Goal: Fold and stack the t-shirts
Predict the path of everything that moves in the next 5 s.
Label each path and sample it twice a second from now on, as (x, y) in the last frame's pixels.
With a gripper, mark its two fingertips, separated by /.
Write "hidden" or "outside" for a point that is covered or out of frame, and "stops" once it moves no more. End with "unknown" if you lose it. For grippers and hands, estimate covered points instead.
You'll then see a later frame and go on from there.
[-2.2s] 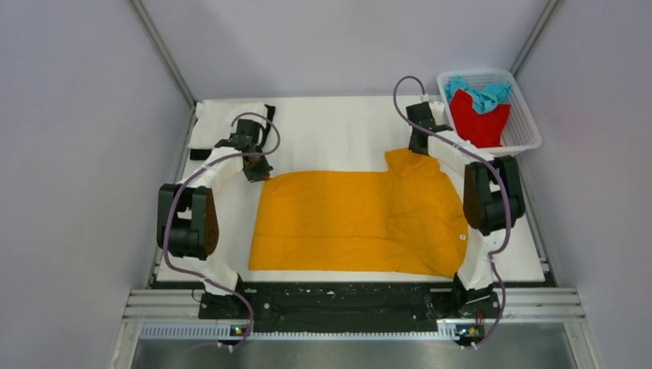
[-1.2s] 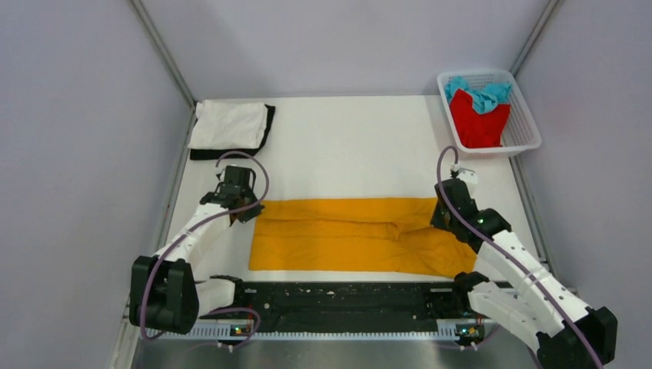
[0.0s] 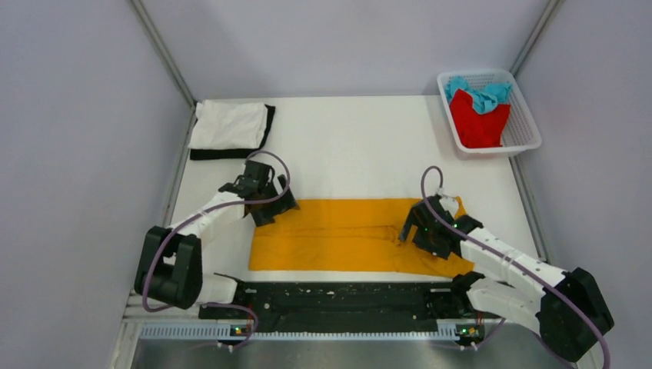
orange t-shirt: (362, 236) (354, 223) (357, 206) (360, 189) (361, 183) (361, 183) (361, 183) (361, 183) (360, 193) (359, 181) (357, 165)
robot's left gripper: (274, 220)/(298, 207) (283, 227)/(306, 214) (323, 235)/(346, 223) (363, 247)/(388, 240) (342, 238)/(369, 234) (319, 266)/(334, 265) (343, 267)/(343, 267) (338, 265)/(338, 265) (335, 277)/(335, 277) (337, 230)/(337, 230) (331, 178)/(331, 178)
robot's right gripper: (402, 236)/(430, 248) (392, 193)/(415, 208) (352, 128)/(373, 133) (338, 125)/(358, 124) (363, 111)/(391, 110) (399, 222)/(426, 227) (400, 238)/(424, 245) (398, 255)/(409, 258) (400, 272)/(401, 272) (388, 235)/(389, 236) (387, 177)/(387, 177)

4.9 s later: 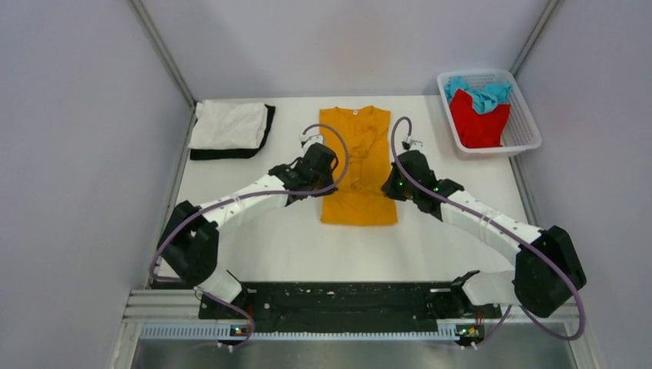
orange t-shirt: (358, 166) (357, 161) (357, 161) (357, 161) (357, 161) (357, 161) (358, 175) (360, 198) (360, 194) (362, 190) (362, 189)
robot's left gripper: (332, 187)/(332, 187) (329, 171)/(329, 171) (316, 169)/(338, 165) (305, 203)/(330, 196) (317, 217)/(331, 212) (328, 214)/(329, 213) (321, 226)/(321, 226) (312, 226)/(312, 226) (321, 173)/(321, 173) (334, 154)/(334, 154) (319, 155)/(343, 150)
robot's right gripper: (384, 187)/(385, 187) (382, 167)/(383, 167) (376, 154)/(393, 160) (382, 187)/(406, 194) (383, 204)/(404, 212) (389, 208)/(394, 210) (387, 225)/(387, 225) (392, 239)/(393, 239) (406, 195)/(407, 195) (408, 179)/(409, 179) (392, 171)/(410, 183)

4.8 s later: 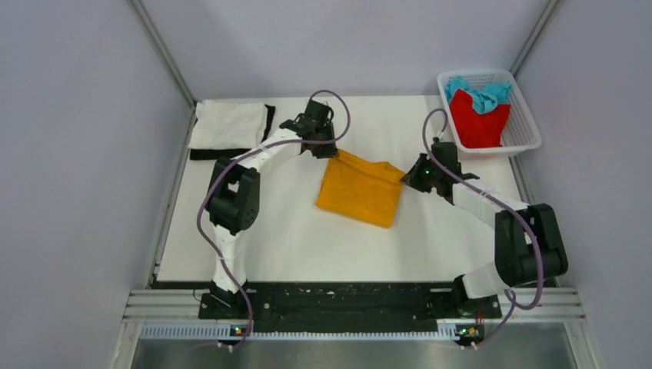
orange t-shirt: (362, 189) (362, 189) (362, 189) (361, 189) (330, 173) (269, 135) (249, 109) (243, 107) (235, 123) stops
robot's left gripper: (332, 155)/(337, 154) (318, 160)/(342, 155) (320, 180)/(340, 178) (343, 182)/(343, 182) (301, 155)/(301, 155) (250, 117)/(250, 118) (238, 84)/(238, 84) (230, 84)/(230, 84) (203, 110)/(209, 110) (195, 114)/(222, 109) (248, 167)/(275, 157)
robot's right gripper: (402, 179)/(404, 180) (391, 164)/(412, 177) (392, 173)/(413, 184) (404, 176)/(426, 186) (412, 180)/(438, 190) (415, 183)/(441, 193) (417, 183)/(443, 193) (418, 184)/(445, 194) (419, 187)/(446, 198) (421, 189)/(448, 200) (427, 194)/(453, 205)

